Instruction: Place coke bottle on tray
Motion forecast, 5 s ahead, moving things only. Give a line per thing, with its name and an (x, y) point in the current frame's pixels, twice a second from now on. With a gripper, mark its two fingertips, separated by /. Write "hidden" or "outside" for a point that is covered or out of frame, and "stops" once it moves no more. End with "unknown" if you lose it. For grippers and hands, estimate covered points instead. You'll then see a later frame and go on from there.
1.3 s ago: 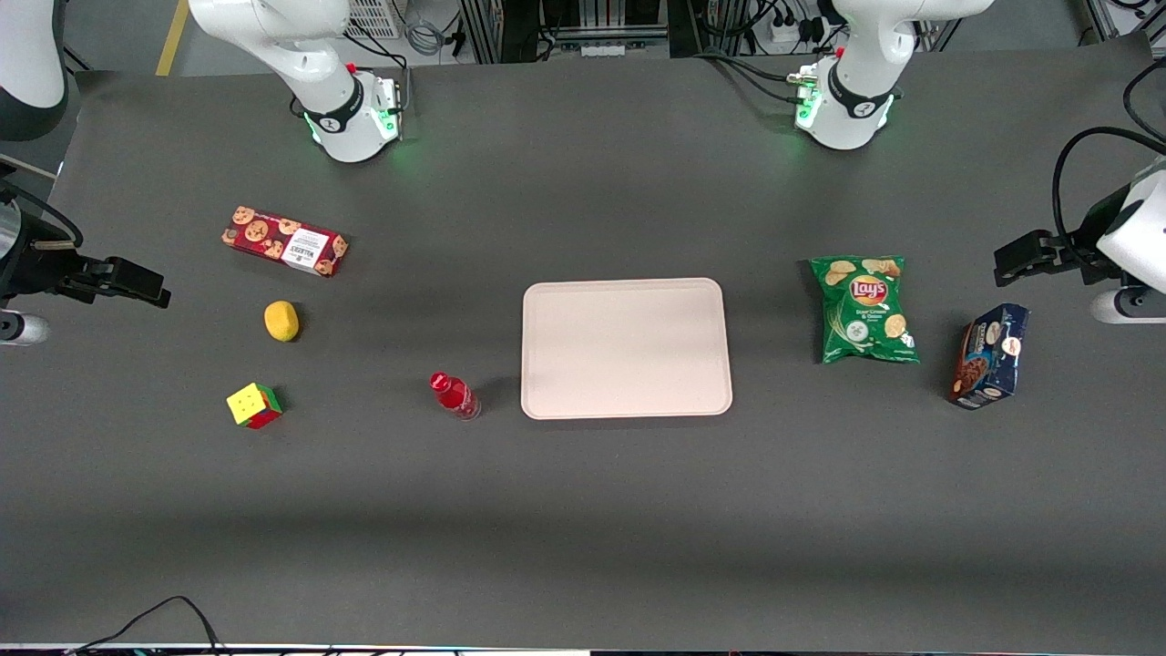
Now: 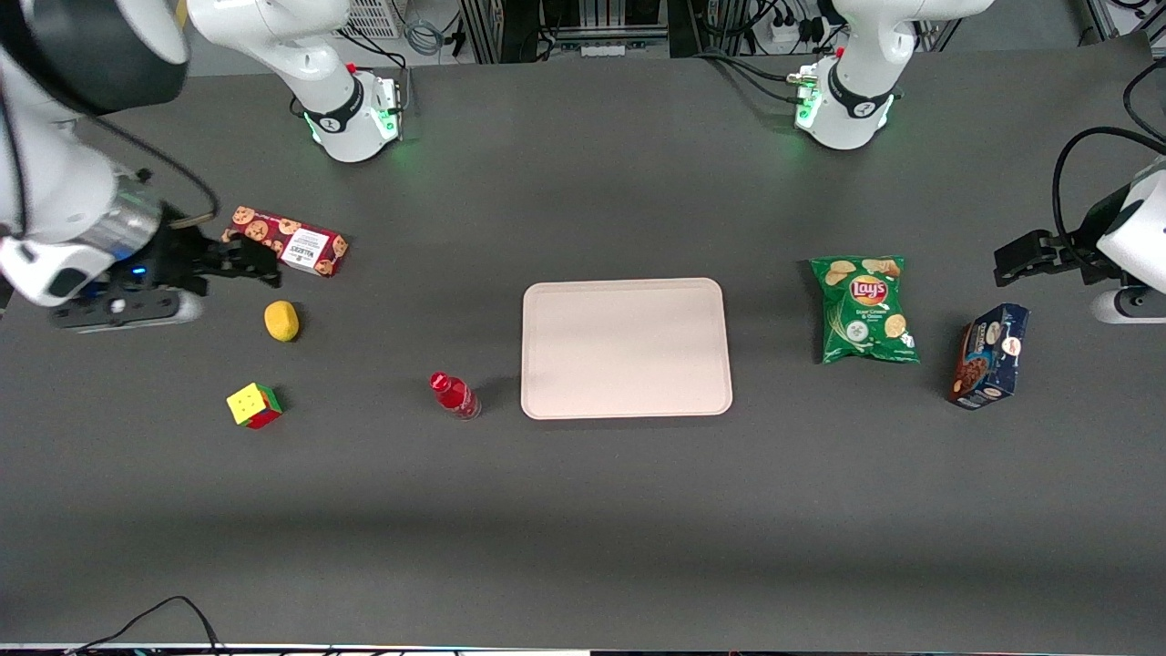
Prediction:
red coke bottle: (454, 395) (454, 395) (454, 395) (454, 395) (454, 395) (454, 395) (454, 395) (454, 395) (448, 391) (444, 376) (486, 342)
gripper: (209, 289)/(277, 282) (308, 272)/(375, 263) (369, 343)/(428, 335) (397, 365)/(451, 357) (401, 372)/(455, 362) (413, 386)/(466, 376) (417, 388)/(468, 378) (438, 385)/(462, 381) (438, 386)/(458, 381) (409, 359)/(434, 353) (469, 316)/(493, 309)

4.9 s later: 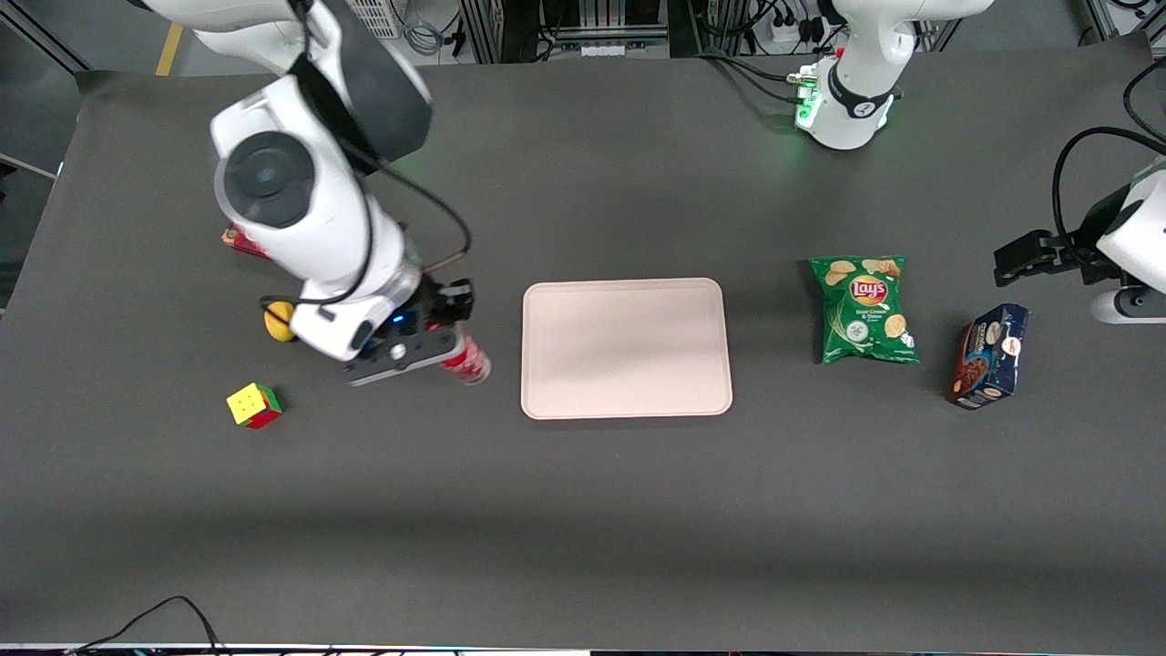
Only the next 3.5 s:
red coke bottle: (459, 354) (553, 315) (566, 353) (563, 361) (559, 360) stops
gripper: (431, 336)/(456, 328) (536, 296)/(559, 290) (549, 345)/(570, 340) (546, 352)/(566, 347) (544, 353)/(565, 348) (519, 363)/(572, 352) (502, 332)/(564, 318) (322, 237)/(397, 228)

